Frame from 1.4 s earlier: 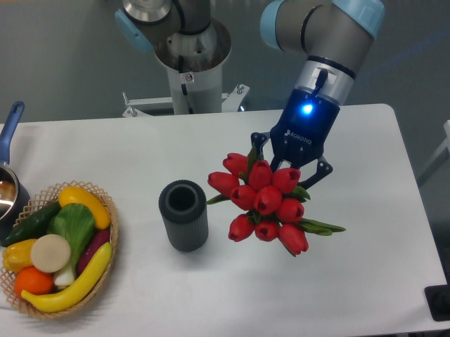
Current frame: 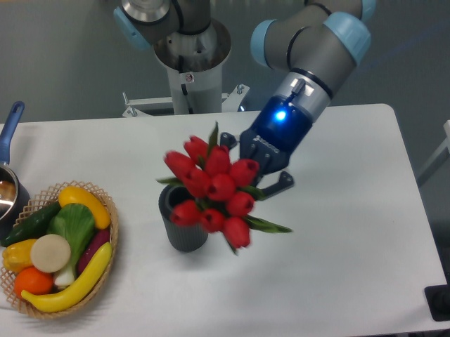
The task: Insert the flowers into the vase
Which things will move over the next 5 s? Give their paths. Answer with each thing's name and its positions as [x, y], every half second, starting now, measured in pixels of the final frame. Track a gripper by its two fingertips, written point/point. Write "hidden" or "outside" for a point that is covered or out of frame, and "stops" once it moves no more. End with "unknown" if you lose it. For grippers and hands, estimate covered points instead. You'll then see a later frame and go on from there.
red tulip bouquet: [214, 191] [179, 151] [164, 136] [160, 138] [168, 158] [175, 173] [180, 184] [184, 192] [188, 194] [190, 194] [189, 186]
gripper: [228, 211]/[222, 206] [179, 183]/[174, 177] [156, 159]/[151, 153] [163, 169]/[158, 163] [165, 183]/[160, 177] [175, 195]/[170, 189] [182, 201]/[176, 195] [185, 206]/[178, 199] [203, 213]/[178, 186] [217, 214]/[185, 183] [245, 191]/[209, 168]

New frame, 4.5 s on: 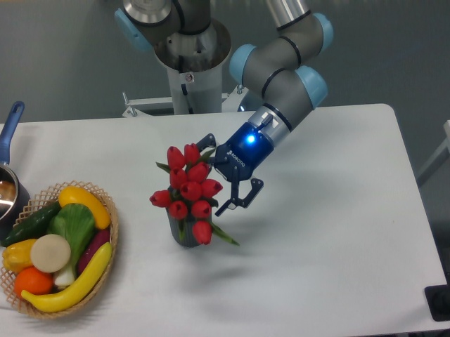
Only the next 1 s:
gripper: [217, 214]/[185, 183] [245, 191]/[209, 168] [331, 140]/[286, 133]

